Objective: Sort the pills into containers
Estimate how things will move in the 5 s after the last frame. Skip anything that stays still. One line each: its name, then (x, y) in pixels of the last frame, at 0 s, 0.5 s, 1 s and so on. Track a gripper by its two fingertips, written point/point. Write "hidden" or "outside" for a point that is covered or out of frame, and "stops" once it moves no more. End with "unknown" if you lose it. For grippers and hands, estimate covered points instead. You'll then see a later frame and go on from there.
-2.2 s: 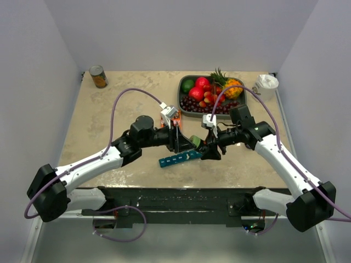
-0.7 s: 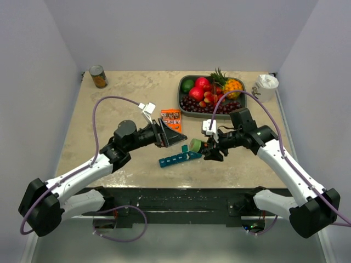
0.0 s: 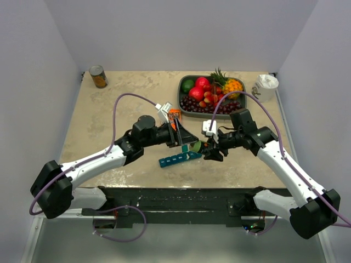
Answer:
green-capped pill bottle: (200, 147) (201, 149) (201, 147) (200, 149) (197, 151) (195, 152) (195, 150) (196, 149) stops
robot's left gripper: (191, 140)/(198, 139) (194, 143)/(198, 144) (195, 148)/(200, 150) (195, 149)/(197, 154) (191, 139)/(189, 160) (180, 134)/(185, 145) (188, 143)/(197, 145) (191, 145)/(195, 148) (195, 140)/(195, 152) (187, 131)/(191, 152) (188, 138)/(195, 149)
robot's right gripper: (204, 157)/(205, 146) (205, 159)/(205, 148) (204, 159)/(205, 149) (202, 161)/(202, 151) (197, 166)/(195, 157) (198, 163)/(197, 154) (198, 161)/(197, 151) (198, 160)/(198, 151) (196, 160)/(194, 149) (197, 162)/(196, 152) (197, 162)/(197, 152)

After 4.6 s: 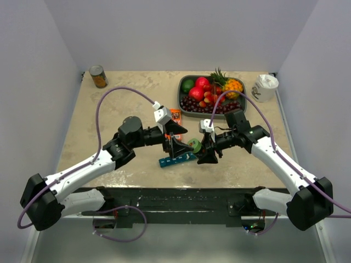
green-capped pill bottle: (197, 148) (197, 148) (197, 148) (197, 148) (197, 147) (187, 149) (143, 138) (121, 130) (119, 128) stops
robot's left gripper: (187, 131)/(193, 148) (190, 140)/(197, 151) (193, 143)/(196, 152) (191, 136)/(196, 154) (195, 143)/(198, 151) (184, 143)/(188, 150) (126, 127)/(136, 127) (111, 125)/(121, 124) (109, 118)/(127, 118) (162, 143)/(167, 160) (170, 151)/(172, 167)
robot's right gripper: (197, 162)/(197, 152) (197, 162)/(197, 152) (198, 161)/(197, 151) (198, 161)/(197, 152) (198, 161)/(197, 152) (199, 164)/(199, 147) (206, 151)/(212, 135) (207, 153)/(212, 136) (205, 150)/(207, 141) (189, 140)/(189, 140) (190, 144)/(190, 143)

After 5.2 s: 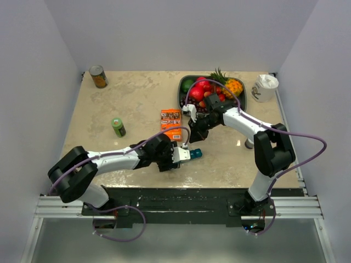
robot's right gripper: (190, 142)/(190, 142) (189, 145)/(189, 145) (191, 157)/(191, 157) (190, 157)/(190, 157) (189, 157)/(189, 157) (189, 155)/(189, 154) (195, 154)/(195, 154) (194, 151)/(194, 151) (191, 155)/(191, 155) stops

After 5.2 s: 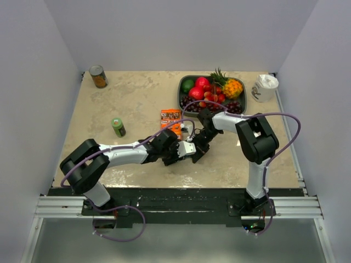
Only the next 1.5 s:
robot's left gripper: (174, 153)/(176, 161) (175, 154)/(177, 162) (174, 150)/(179, 166) (160, 123)/(172, 138)
robot's right gripper: (194, 161)/(194, 161) (192, 153)/(192, 153) (199, 141)/(199, 141) (210, 131)/(220, 116)

